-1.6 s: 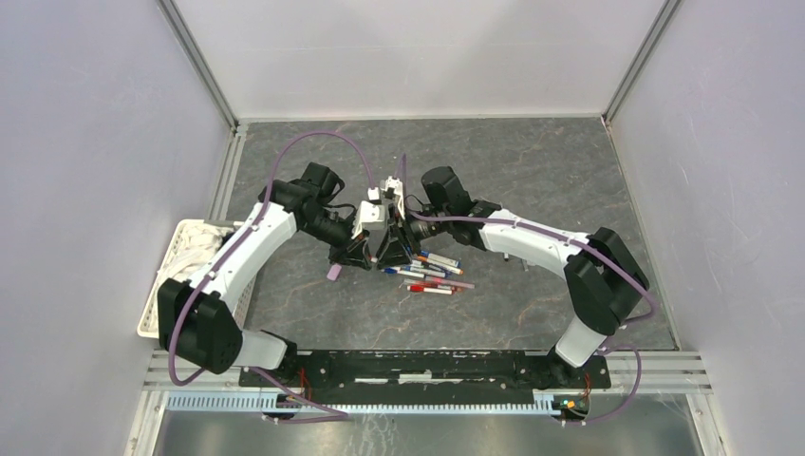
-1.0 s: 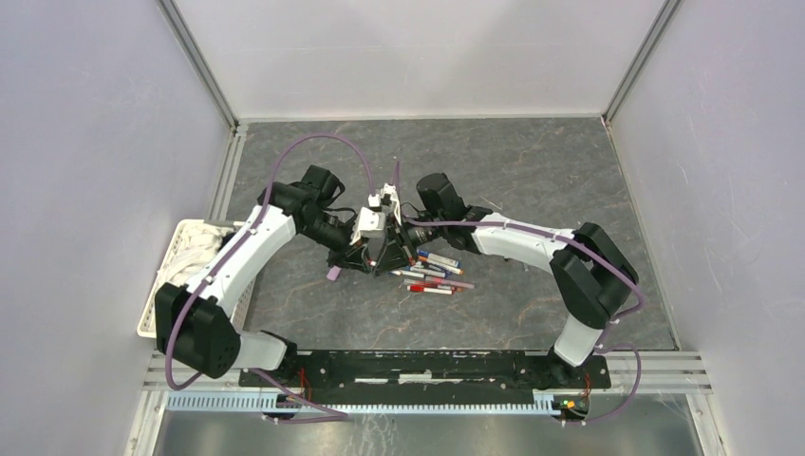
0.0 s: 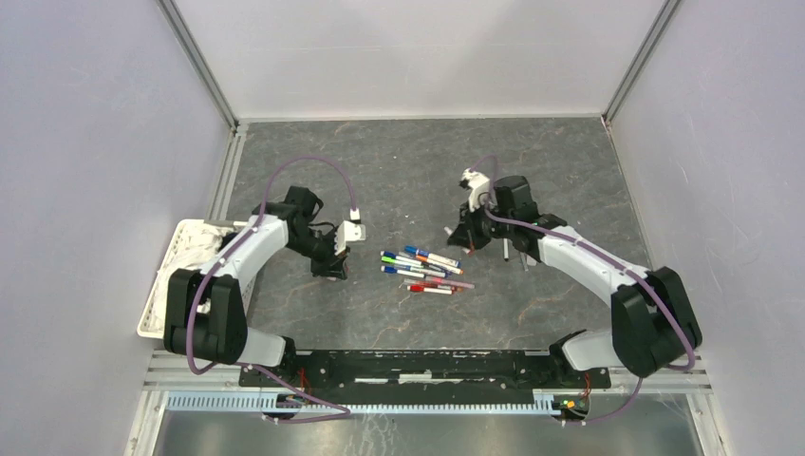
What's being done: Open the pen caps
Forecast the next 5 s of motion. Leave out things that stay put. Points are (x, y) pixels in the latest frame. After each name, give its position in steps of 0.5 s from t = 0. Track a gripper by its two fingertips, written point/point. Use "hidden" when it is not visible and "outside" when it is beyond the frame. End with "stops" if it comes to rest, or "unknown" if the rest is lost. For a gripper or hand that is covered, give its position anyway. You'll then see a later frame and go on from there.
white marker with red tip: (458, 241) (496, 247) (517, 251) (516, 251) (516, 251) (516, 251) (516, 251) (516, 251) (516, 251) hidden (516, 251)
light blue marker cap: (410, 249) (410, 249) (410, 249) (410, 249) (410, 249) (410, 249) (410, 249) (412, 246) (417, 238) (422, 235) (409, 229)
robot's left gripper: (347, 273)/(347, 276) (349, 259)/(352, 269) (353, 238)/(358, 257) (355, 222)/(359, 244) (347, 214)/(356, 242) (343, 219)/(353, 247) (343, 220)/(353, 247) (342, 224)/(351, 252) (342, 225)/(351, 252) (342, 228)/(351, 256) (348, 245)/(352, 273)
robot's right gripper: (449, 241)/(449, 241) (505, 230)/(505, 230) (515, 241)/(515, 240) (512, 240)/(519, 240) (461, 227)/(474, 221) (432, 249)/(440, 241) (432, 249)/(439, 242) (424, 256)/(433, 248) (430, 250)/(433, 248) (435, 249)/(440, 245) (432, 244)/(432, 244)

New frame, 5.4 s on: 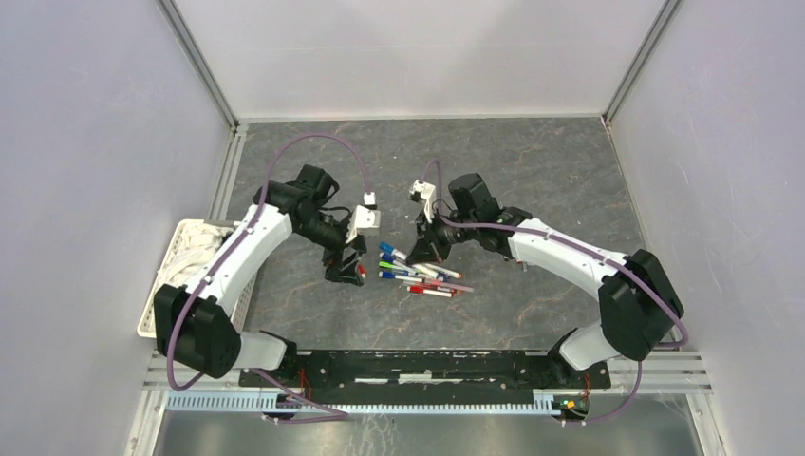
light blue marker cap: (386, 248) (376, 271) (372, 271) (359, 256) (346, 240) hidden hidden (336, 254) stops
white marker with light blue tip: (411, 263) (404, 285) (400, 281) (417, 285) (435, 290) (478, 255) (510, 246) (520, 248) (519, 252) (518, 253) hidden
robot's left gripper: (367, 253)/(364, 283) (375, 263)/(372, 283) (374, 276)/(373, 278) (374, 275)/(374, 278) (350, 246)/(350, 249) (349, 251)/(350, 254) (350, 248)/(353, 257) (354, 228)/(361, 248) (353, 219)/(361, 247) (350, 214)/(360, 245) (346, 211)/(357, 243)
robot's right gripper: (407, 259)/(407, 259) (398, 281)/(398, 281) (391, 279)/(392, 277) (380, 278)/(380, 277) (409, 283)/(409, 283) (466, 237)/(466, 237) (504, 228)/(504, 228) (517, 231)/(518, 231) (514, 235)/(521, 234) (488, 227)/(502, 224) (440, 265)/(446, 259)

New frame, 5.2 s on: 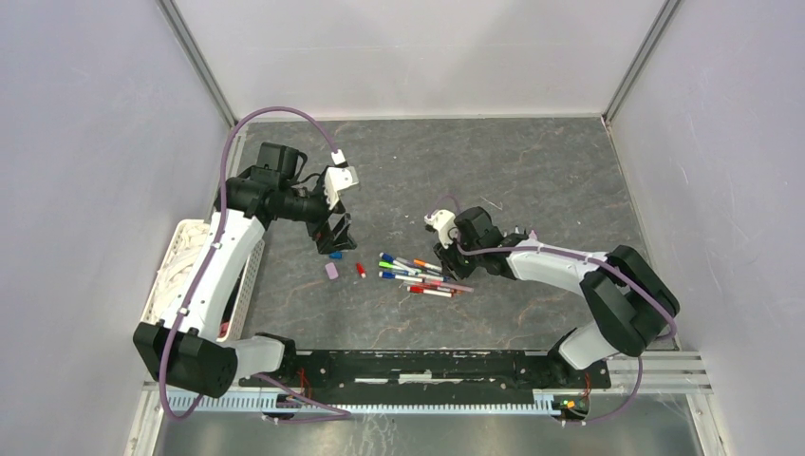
orange marker cap: (419, 262) (426, 255) (428, 254) (430, 252) (430, 250) (396, 247) (373, 268) (375, 268) (370, 265) (348, 237) (356, 249)
white marker with orange tip: (441, 271) (444, 268) (446, 268) (449, 266) (449, 265) (417, 262) (397, 279) (399, 277) (403, 280) (447, 285) (491, 243)
robot's left gripper: (346, 212)/(357, 244) (346, 215)/(356, 246) (345, 218)/(355, 249) (345, 219)/(355, 250) (349, 234)/(356, 265) (361, 247)/(362, 276) (375, 259)/(373, 282) (374, 273)/(373, 274) (373, 275)/(373, 276) (349, 240)/(349, 241) (352, 253)/(352, 254)
robot's right gripper: (443, 272)/(448, 266) (446, 274)/(451, 268) (440, 257)/(445, 252) (443, 262)/(445, 259) (442, 257)/(442, 257) (408, 255)/(408, 255) (387, 275)/(387, 275) (382, 276)/(384, 270) (382, 277)/(382, 277) (426, 284)/(426, 284) (487, 229)/(487, 229)

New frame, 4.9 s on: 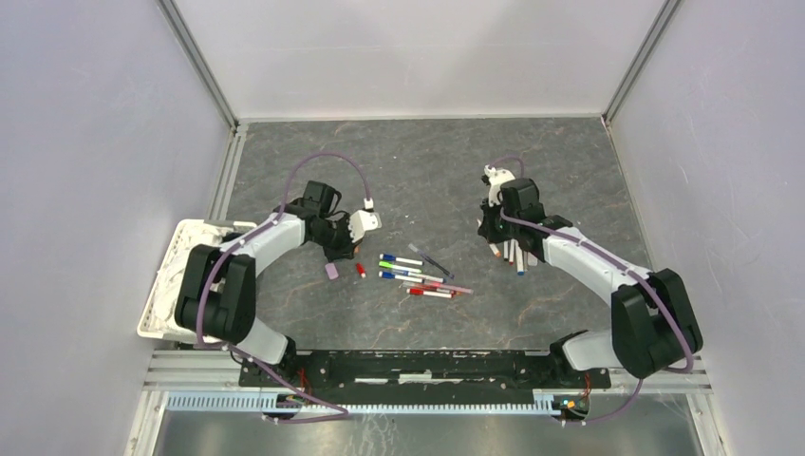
translucent pen cap: (414, 249) (414, 249) (414, 249) (414, 249) (414, 249) (410, 240) (406, 230) (382, 252) (374, 265) hidden hidden
thin dark purple pen: (434, 265) (434, 265) (434, 265) (434, 265) (434, 265) (431, 255) (427, 244) (406, 262) (399, 273) stops
robot's left gripper: (352, 254)/(352, 255) (353, 247)/(357, 260) (349, 200)/(361, 228) (325, 173)/(348, 204) (334, 198)/(353, 227) (338, 205)/(355, 234) (347, 229)/(356, 260) (368, 242)/(369, 277) (373, 260)/(372, 275) (371, 273)/(371, 274) (371, 273)/(371, 274)
robot's right gripper: (483, 230)/(483, 230) (495, 233)/(495, 233) (494, 236)/(503, 234) (454, 239)/(466, 233) (426, 259)/(432, 253) (430, 259)/(433, 255) (433, 249)/(433, 249) (399, 260)/(399, 260) (393, 275)/(393, 275) (388, 272)/(388, 271) (378, 278)/(378, 277)

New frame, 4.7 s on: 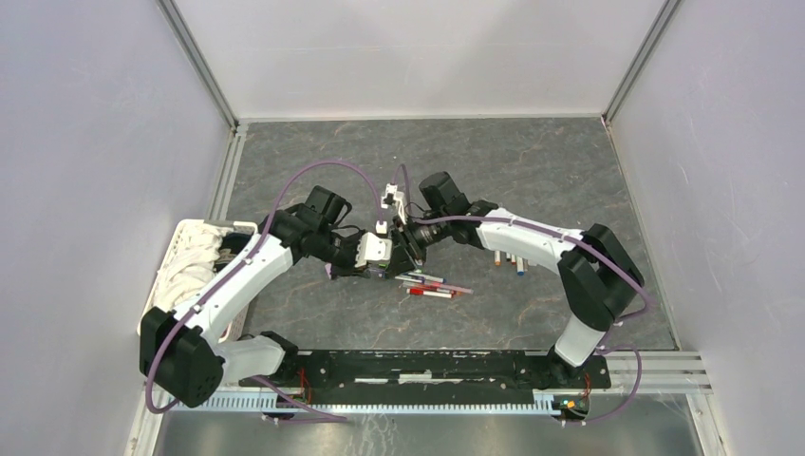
thin dark purple pen: (399, 273) (399, 272) (441, 277) (486, 252) (507, 241) (506, 243) hidden hidden hidden hidden hidden
robot's left gripper: (371, 273)/(371, 274) (373, 269)/(373, 270) (352, 238)/(352, 240) (361, 245)/(361, 248) (360, 222)/(370, 248) (350, 200)/(366, 230) (338, 193)/(358, 223) (342, 204)/(360, 234) (347, 214)/(361, 246) (353, 236)/(360, 268) (364, 241)/(365, 274)
robot's right gripper: (383, 277)/(385, 270) (383, 275)/(383, 275) (423, 276)/(423, 276) (483, 232)/(483, 232) (502, 228)/(502, 228) (500, 230)/(505, 229) (434, 231)/(440, 226) (405, 262)/(409, 256) (406, 258)/(410, 254) (419, 255)/(419, 255) (405, 262)/(405, 262)

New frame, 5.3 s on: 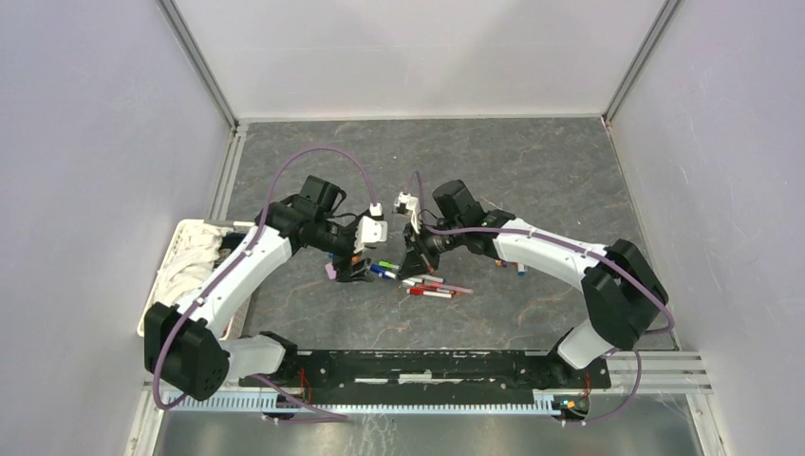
dark blue marker cap: (376, 268) (375, 270) (376, 267) (380, 257) (386, 249) hidden hidden (364, 258) stops
white marker with dark blue tip: (398, 278) (398, 276) (396, 276) hidden (415, 266) hidden hidden (508, 246) (508, 246) hidden hidden
robot's left gripper: (376, 249)/(374, 278) (375, 272)/(375, 273) (374, 272)/(374, 274) (381, 256)/(381, 258) (387, 250)/(386, 253) (332, 245)/(332, 247) (354, 244)/(354, 246) (357, 242)/(363, 261) (358, 191)/(372, 222) (341, 185)/(362, 215) (345, 202)/(364, 231)
robot's right gripper: (397, 276)/(397, 276) (393, 273)/(393, 273) (380, 281)/(380, 281) (391, 268)/(391, 268) (398, 264)/(398, 263) (440, 301)/(440, 301) (476, 236)/(476, 236) (503, 229)/(503, 229) (504, 235)/(512, 234) (470, 238)/(482, 233) (408, 264)/(414, 254)

